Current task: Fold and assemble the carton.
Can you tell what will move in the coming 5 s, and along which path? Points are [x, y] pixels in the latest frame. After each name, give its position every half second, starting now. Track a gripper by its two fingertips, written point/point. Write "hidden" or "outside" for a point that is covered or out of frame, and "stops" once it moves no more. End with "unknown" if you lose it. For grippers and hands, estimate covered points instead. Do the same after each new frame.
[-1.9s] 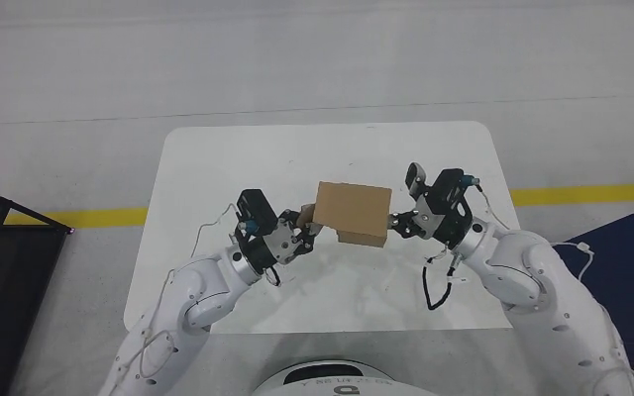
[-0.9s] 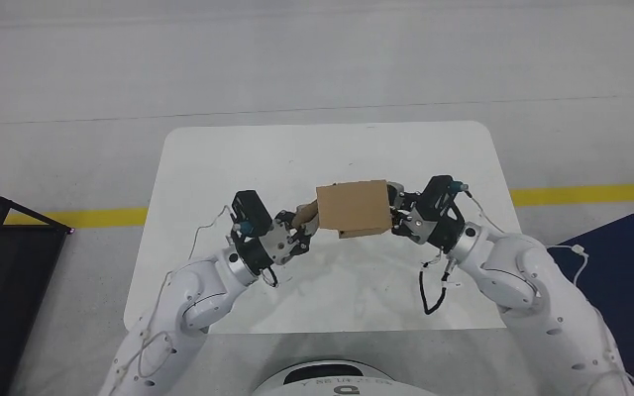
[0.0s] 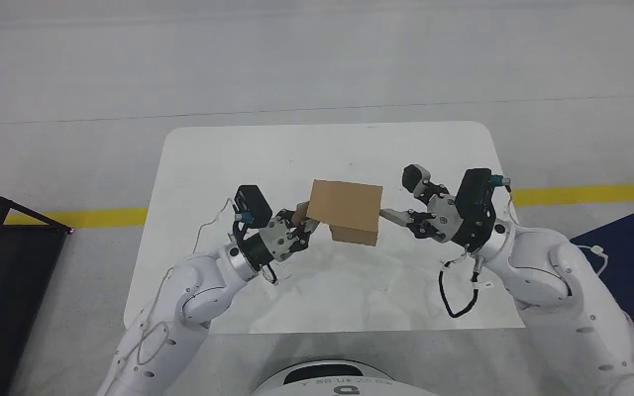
brown cardboard carton: [346, 210] [338, 185] [339, 199] [342, 202] [341, 207] [341, 204] [348, 215] [325, 210] [333, 215] [343, 230] [344, 237]
robot's left gripper: [325, 207]/[326, 208] [309, 189]/[310, 190] [312, 196]/[313, 197] [315, 199]/[315, 200] [319, 202]/[319, 203] [314, 200]/[315, 200] [321, 210]/[321, 210] [309, 202]/[309, 203] [315, 208]/[315, 209] [328, 223]/[328, 224] [330, 227]/[330, 227]
robot's right gripper: [378, 218]/[403, 170] [377, 209]/[401, 171] [375, 215]/[386, 184] [369, 217]/[374, 201] [353, 213]/[354, 212] [360, 215]/[368, 200] [409, 225]/[414, 193] [437, 232]/[441, 184] [400, 280]/[411, 204] [381, 286]/[386, 208] [377, 283]/[377, 216]

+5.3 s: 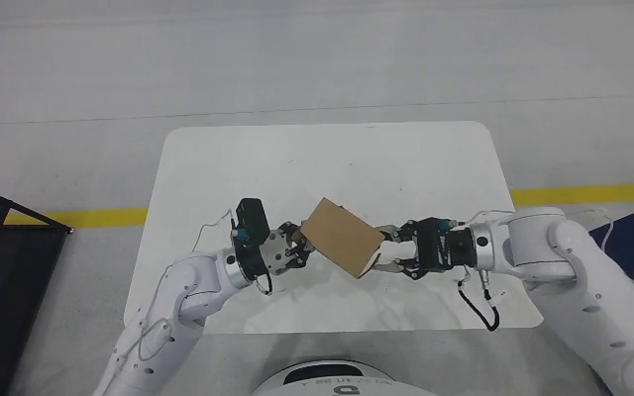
brown cardboard carton: [342, 238] [337, 231] [333, 224] [327, 221] [341, 234] [336, 231] [332, 228] [328, 223] [323, 217] [318, 209] [317, 207]
robot's left gripper: [330, 227]/[331, 228] [330, 229]/[331, 229] [324, 220]/[324, 221] [313, 212]/[314, 212] [326, 223]/[327, 224] [328, 223]/[328, 224] [324, 218]/[324, 218] [319, 209]/[320, 210] [316, 206]/[317, 206] [310, 203]/[311, 204] [304, 199]/[305, 199]
robot's right gripper: [371, 272]/[370, 232] [375, 264]/[376, 220] [375, 264]/[383, 198] [405, 275]/[410, 196] [387, 292]/[384, 211] [366, 267]/[364, 228] [356, 253]/[359, 207] [348, 255]/[360, 192] [342, 244]/[362, 185] [345, 230]/[370, 179] [348, 237]/[373, 179]

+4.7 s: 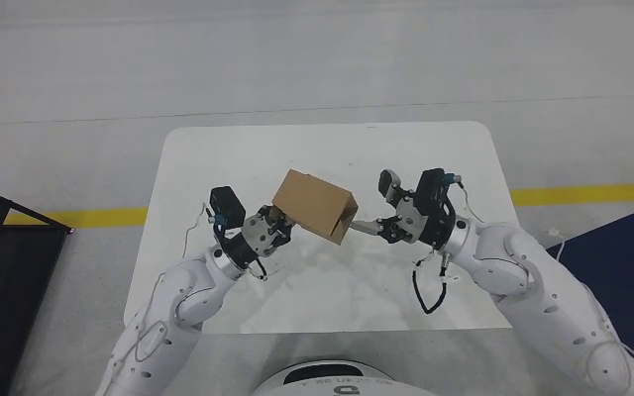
brown cardboard carton: [316, 206] [317, 207] [316, 207] [304, 193] [317, 197] [321, 217] [325, 238] [331, 245] [342, 259] stops
robot's left gripper: [304, 199]/[305, 200] [307, 200]/[307, 201] [307, 199]/[307, 200] [292, 190]/[292, 190] [290, 212]/[290, 212] [292, 215]/[292, 215] [298, 250]/[299, 250] [317, 266]/[317, 267] [332, 277]/[332, 277] [329, 266]/[330, 266] [327, 266]/[328, 266]
robot's right gripper: [351, 230]/[376, 176] [342, 234]/[369, 176] [334, 228]/[365, 173] [389, 209]/[414, 164] [430, 201]/[465, 163] [427, 202]/[461, 164] [427, 202]/[461, 164] [427, 202]/[461, 164] [427, 202]/[461, 164] [427, 202]/[461, 164] [406, 219]/[441, 171]

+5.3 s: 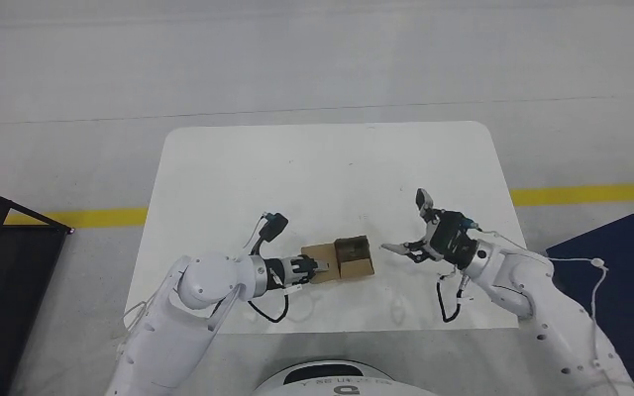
robot's left gripper: [329, 267]/[329, 266] [329, 268]/[329, 268] [329, 268]/[329, 268] [329, 268]/[329, 268] [329, 268]/[329, 268] [327, 266]/[328, 265] [328, 265]/[328, 264] [324, 262]/[330, 258] [278, 252]/[320, 244] [231, 256]/[281, 248] [269, 250]/[318, 250]
robot's right gripper: [380, 249]/[412, 192] [362, 266]/[385, 207] [358, 266]/[380, 209] [353, 264]/[376, 205] [358, 221]/[394, 169] [348, 237]/[376, 184] [348, 247]/[372, 193] [347, 244]/[373, 192] [354, 235]/[385, 184] [369, 228]/[404, 182] [363, 243]/[396, 198]

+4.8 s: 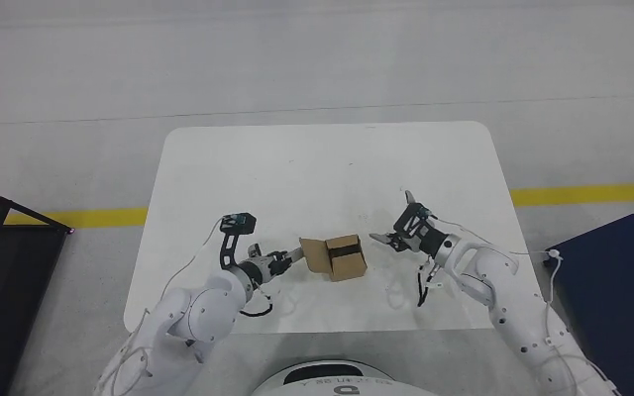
brown cardboard carton: [340, 257] [345, 257] [342, 255] [350, 250] [352, 248] [352, 247] [353, 247] [354, 247] [354, 248] [354, 246] [342, 250]
robot's left gripper: [258, 254]/[307, 251] [280, 249]/[328, 250] [289, 247]/[337, 250] [290, 248]/[338, 250] [286, 243]/[332, 240] [298, 238]/[346, 241] [305, 234]/[354, 237] [306, 236]/[355, 240] [303, 237]/[351, 238] [302, 236]/[351, 236] [299, 242]/[347, 240]
robot's right gripper: [368, 238]/[402, 194] [359, 244]/[390, 198] [354, 247]/[384, 199] [364, 233]/[400, 188] [369, 220]/[408, 179] [351, 232]/[382, 187] [373, 209]/[409, 176] [363, 237]/[395, 201] [373, 231]/[407, 195] [375, 235]/[410, 202] [354, 252]/[383, 211]

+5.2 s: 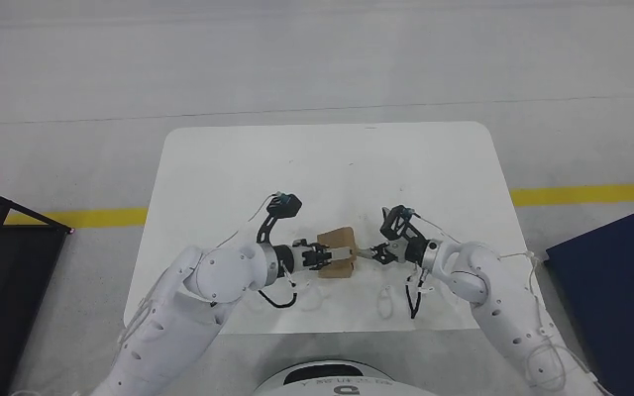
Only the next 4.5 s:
robot's left gripper: [306, 251]/[352, 252] [307, 250]/[354, 254] [315, 241]/[374, 255] [324, 238]/[375, 246] [333, 245]/[367, 253] [321, 241]/[382, 256] [312, 238]/[370, 253] [332, 237]/[333, 237] [331, 232]/[333, 232] [304, 224]/[367, 236]
robot's right gripper: [352, 255]/[379, 212] [379, 235]/[412, 198] [382, 237]/[416, 200] [381, 238]/[414, 201] [377, 238]/[410, 199] [369, 245]/[401, 205] [373, 238]/[406, 200] [375, 236]/[408, 198] [375, 234]/[408, 196] [382, 231]/[415, 194]

